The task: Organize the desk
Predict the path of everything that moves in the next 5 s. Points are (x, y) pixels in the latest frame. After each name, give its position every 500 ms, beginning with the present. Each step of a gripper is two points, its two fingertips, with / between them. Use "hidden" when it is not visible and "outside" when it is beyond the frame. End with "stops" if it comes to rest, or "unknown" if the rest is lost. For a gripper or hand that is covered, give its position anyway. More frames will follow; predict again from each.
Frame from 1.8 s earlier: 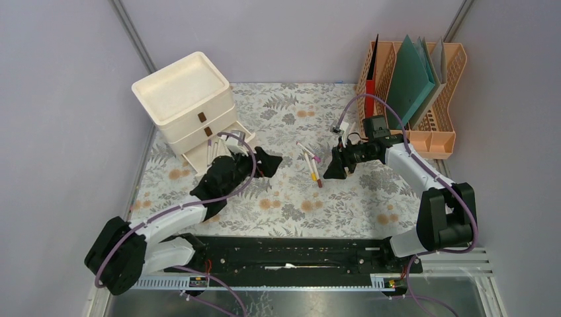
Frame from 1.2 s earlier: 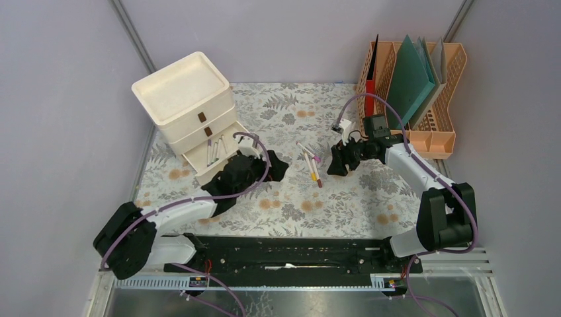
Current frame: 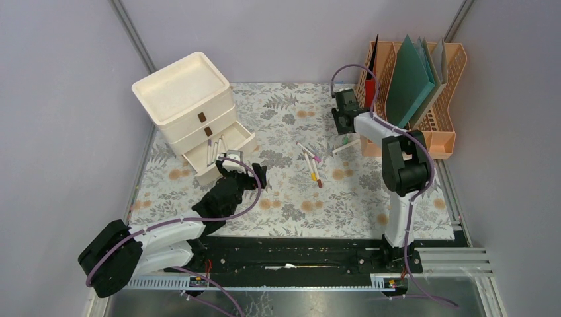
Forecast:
green-capped marker: (344, 130) (344, 130) (344, 130) (339, 133) (335, 136) (331, 139) (322, 158) (315, 167) (314, 169) (312, 173) (298, 173)
robot's left gripper: (242, 163)/(265, 166) (242, 163)/(265, 166) (242, 163)/(266, 166) (242, 163)/(266, 166) (242, 163)/(266, 166) (238, 165)/(262, 166) (259, 165)/(276, 169) (290, 170)/(302, 175) (302, 163)/(311, 166) (310, 162)/(311, 162) (306, 164)/(306, 164)
robot's right gripper: (343, 130)/(351, 128) (345, 131)/(355, 129) (344, 134)/(352, 132) (337, 136)/(341, 135) (334, 138)/(337, 137) (331, 139)/(333, 138) (321, 160)/(323, 159) (315, 170)/(315, 169) (314, 171)/(314, 170) (312, 175)/(312, 174) (312, 182)/(313, 172)

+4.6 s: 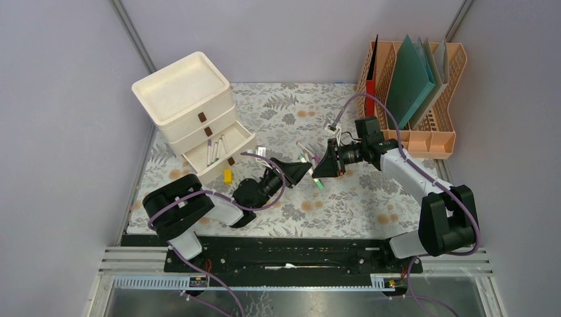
green-capped marker: (312, 173) (296, 173) (279, 173) (257, 165) (236, 157) (216, 150) hidden hidden hidden (216, 151) (216, 151)
robot's left gripper: (311, 163)/(311, 163) (303, 164)/(303, 164) (274, 163)/(275, 163) (245, 147)/(245, 147) (229, 141)/(230, 141) (224, 139)/(225, 139) (223, 139)/(225, 140) (221, 135)/(235, 140) (228, 141)/(253, 145) (235, 157)/(257, 161) (240, 164)/(263, 169)
robot's right gripper: (312, 175)/(312, 174) (313, 184)/(314, 172) (316, 186)/(318, 171) (316, 187)/(319, 172) (317, 187)/(319, 172) (317, 188)/(320, 172) (317, 188)/(320, 172) (317, 188)/(320, 172) (319, 186)/(323, 169) (322, 176)/(332, 160) (330, 161)/(348, 153)

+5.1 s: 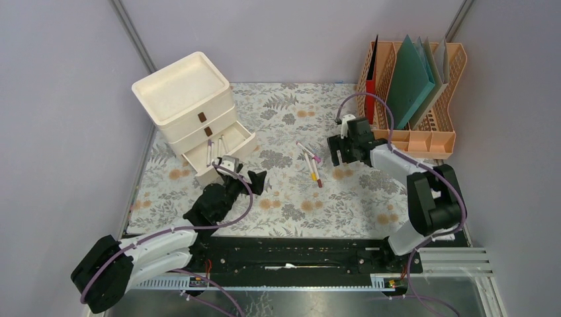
white marker with pale cap: hidden hidden (330, 144) (330, 144) (330, 144) (330, 145) (324, 142) (314, 151) (309, 159) stops
robot's left gripper: (243, 164)/(265, 170) (240, 163)/(263, 170) (240, 164)/(263, 170) (241, 164)/(264, 171) (241, 164)/(265, 171) (241, 164)/(265, 171) (246, 166)/(268, 173) (272, 160)/(286, 163) (272, 162)/(287, 163) (262, 171)/(278, 173) (256, 175)/(272, 178)
robot's right gripper: (333, 160)/(352, 154) (336, 150)/(351, 148) (337, 151)/(352, 150) (335, 151)/(347, 151) (336, 152)/(339, 152) (338, 153)/(338, 153) (331, 148)/(331, 148) (314, 155)/(314, 155) (316, 160)/(321, 157) (313, 149)/(320, 139) (312, 158)/(314, 147)

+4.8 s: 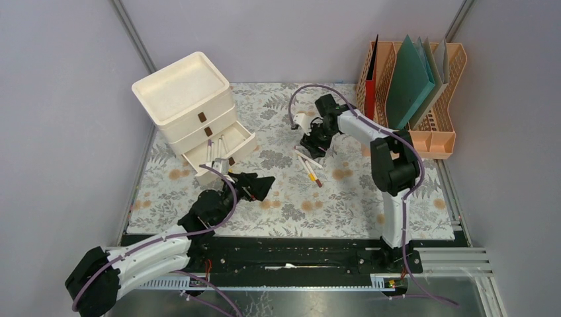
pink-capped marker: (312, 150) (314, 150) (315, 151) (313, 158) (302, 168) (297, 172) (296, 173) hidden hidden hidden hidden
robot's left gripper: (257, 173)/(274, 177) (255, 176)/(272, 179) (261, 178)/(276, 181) (271, 178)/(283, 181) (284, 168)/(296, 169) (297, 162)/(299, 162) (297, 162)/(298, 163) (273, 157)/(275, 158) (241, 146)/(243, 146) (237, 147)/(239, 148) (232, 147)/(233, 147)
robot's right gripper: (313, 158)/(316, 146) (314, 154)/(315, 149) (317, 153)/(318, 151) (317, 158)/(317, 157) (302, 174)/(303, 174) (299, 176)/(299, 175) (300, 179)/(300, 174) (305, 183)/(306, 172) (307, 184)/(307, 172) stops

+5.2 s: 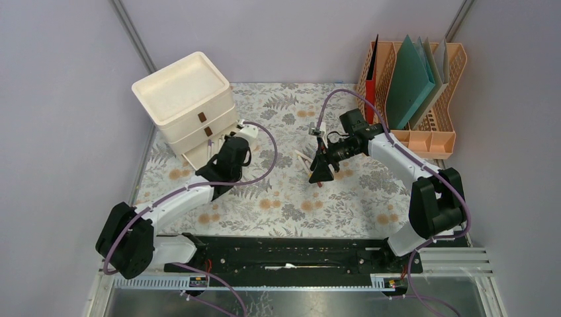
robot's left gripper: (228, 145)/(229, 145) (208, 137)/(227, 144) (219, 137)/(246, 140) (241, 158)/(262, 162) (267, 173)/(285, 182) (284, 187)/(302, 200) (281, 189)/(303, 195) (275, 187)/(299, 188) stops
robot's right gripper: (309, 181)/(310, 169) (311, 179)/(312, 168) (312, 178)/(314, 166) (317, 173)/(319, 161) (318, 173)/(321, 161) (319, 173)/(322, 161) (319, 173)/(322, 161) (319, 166)/(325, 159) (317, 168)/(323, 162) (312, 172)/(316, 168) (315, 172)/(318, 169)

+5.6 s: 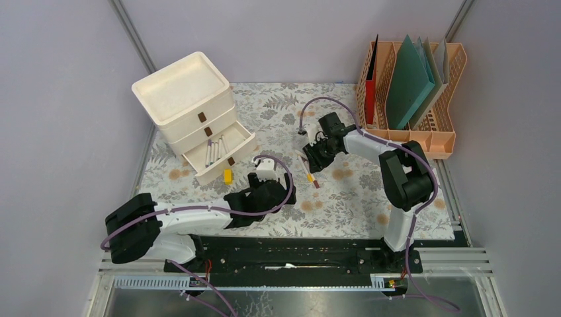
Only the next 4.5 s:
robot's left gripper: (270, 187)/(294, 187) (271, 187)/(294, 188) (271, 187)/(295, 187) (272, 188)/(295, 188) (274, 190)/(296, 191) (280, 184)/(301, 186) (283, 183)/(303, 185) (283, 181)/(302, 184) (283, 180)/(302, 183) (284, 175)/(301, 177)

